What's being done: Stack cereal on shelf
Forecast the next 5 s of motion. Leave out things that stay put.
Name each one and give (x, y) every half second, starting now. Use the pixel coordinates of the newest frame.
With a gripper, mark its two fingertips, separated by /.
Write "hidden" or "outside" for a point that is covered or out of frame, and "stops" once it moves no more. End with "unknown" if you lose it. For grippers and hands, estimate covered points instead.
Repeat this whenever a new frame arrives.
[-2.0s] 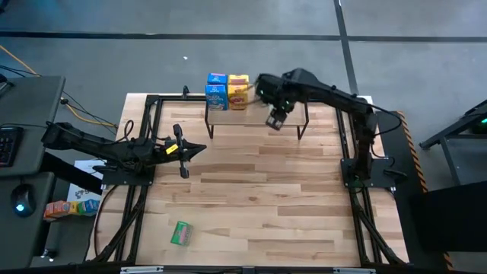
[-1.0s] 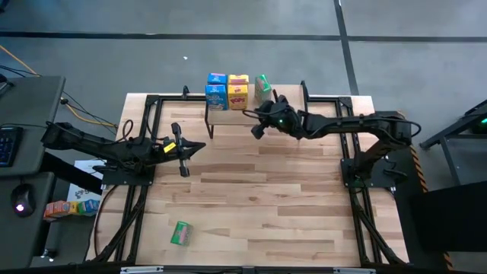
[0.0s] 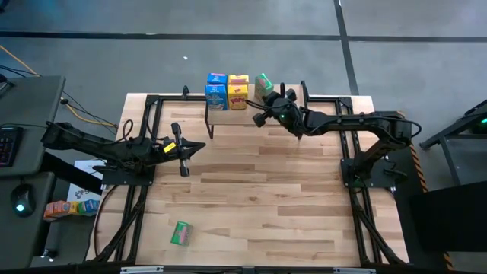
robot's left gripper: (206, 144)/(206, 144) (206, 144)/(206, 144) (206, 144)/(206, 144) (206, 145)/(206, 145) (206, 144)/(206, 144) (206, 143)/(206, 144) (212, 145)/(214, 158) (210, 147)/(213, 159) (188, 187)/(195, 197) (175, 214)/(184, 222) (175, 222)/(184, 229)
robot's right gripper: (263, 98)/(263, 98) (268, 95)/(268, 95) (273, 94)/(273, 94) (274, 106)/(274, 106) (265, 143)/(265, 143) stops

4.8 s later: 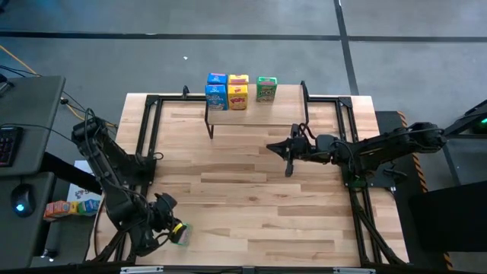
green cereal box: (182, 234) (182, 234) (182, 234) (182, 234) (182, 233) (183, 232) (202, 208) (212, 199) (216, 198) (221, 197) (225, 196)
robot's left gripper: (177, 219)/(186, 227) (173, 224)/(184, 232) (175, 224)/(186, 233) (173, 227)/(185, 235) (172, 229)/(183, 237) (174, 230)/(179, 235) (191, 207)/(195, 212) (204, 198)/(206, 204) (206, 196)/(208, 203) (211, 193)/(213, 200) (216, 193)/(218, 200)
robot's right gripper: (267, 146)/(267, 146) (267, 146)/(267, 146) (267, 146)/(267, 146) (267, 147)/(267, 147) (267, 147)/(267, 147) (267, 147)/(267, 147) (269, 166)/(268, 164) (252, 197)/(248, 179) (228, 203)/(225, 185) (226, 208)/(222, 190) (225, 204)/(223, 193)

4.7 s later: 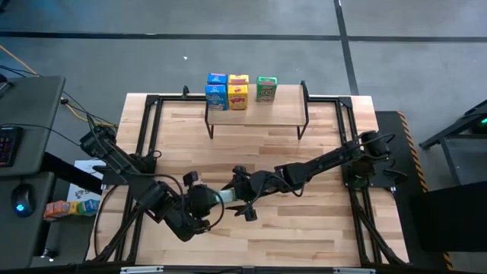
green cereal box: (223, 196) (226, 196) (229, 196) (244, 182) (259, 168) (261, 144) (263, 120) (265, 105) (267, 104) (271, 105) (272, 105)
robot's left gripper: (216, 194)/(218, 201) (216, 193)/(218, 200) (216, 193)/(218, 203) (204, 175)/(209, 187) (198, 173)/(202, 183) (225, 181)/(225, 189) (228, 176)/(227, 185) stops
robot's right gripper: (226, 207)/(222, 190) (225, 202)/(224, 195) (231, 199)/(229, 191) (253, 184)/(252, 177) (263, 175)/(263, 169) (261, 133)/(263, 128) (260, 115)/(265, 111) (261, 111)/(266, 107) (262, 111)/(268, 106) (266, 112)/(273, 106) (268, 114)/(278, 105)

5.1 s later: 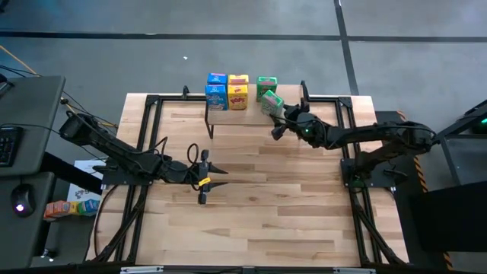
robot's left gripper: (228, 174)/(227, 183) (228, 174)/(227, 182) (228, 174)/(227, 182) (228, 174)/(227, 182) (228, 170)/(228, 178) (228, 170)/(228, 178) (228, 170)/(228, 178) (228, 170)/(228, 178) (229, 166)/(229, 174) (223, 158)/(224, 166) (216, 157)/(216, 158)
robot's right gripper: (270, 114)/(280, 106) (281, 118)/(291, 109) (282, 115)/(283, 114) (281, 108)/(281, 108) (277, 105)/(277, 104) (278, 99)/(278, 99) (277, 110)/(277, 110) (276, 105)/(276, 105) (276, 102)/(276, 102) (282, 104)/(282, 104) (282, 109)/(282, 109)

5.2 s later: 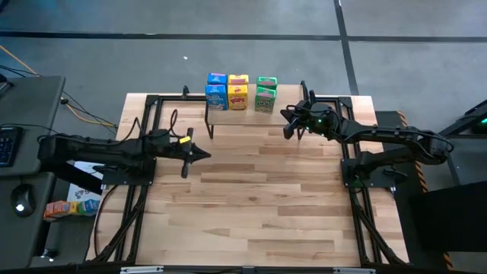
robot's left gripper: (211, 156)/(211, 156) (203, 165)/(203, 165) (197, 166)/(197, 166) stops
robot's right gripper: (280, 111)/(280, 111) (281, 114)/(281, 114) (281, 120)/(281, 120) (290, 132)/(290, 132) (291, 145)/(291, 145) (296, 153)/(296, 153) (305, 154)/(305, 154) (305, 161)/(305, 161) stops

